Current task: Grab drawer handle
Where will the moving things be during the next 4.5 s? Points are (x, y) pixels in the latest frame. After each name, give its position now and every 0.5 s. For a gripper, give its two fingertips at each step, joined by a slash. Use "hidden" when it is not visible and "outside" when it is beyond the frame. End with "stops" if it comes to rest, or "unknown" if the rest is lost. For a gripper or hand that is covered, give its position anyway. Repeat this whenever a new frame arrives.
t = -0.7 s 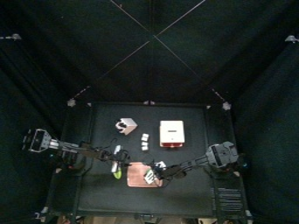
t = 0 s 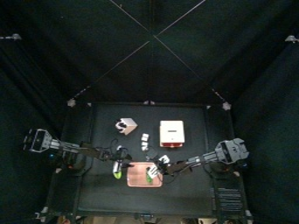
robot's left gripper: (135, 159)/(133, 168) (141, 156)/(140, 165) (152, 151)/(154, 160) (161, 149)/(166, 155) (166, 146)/(172, 149) (166, 144)/(172, 146) (169, 144)/(175, 145) stops
robot's right gripper: (146, 170)/(153, 162) (155, 159)/(157, 157) (165, 145)/(165, 145) (173, 132)/(173, 132) (176, 130)/(176, 130) stops

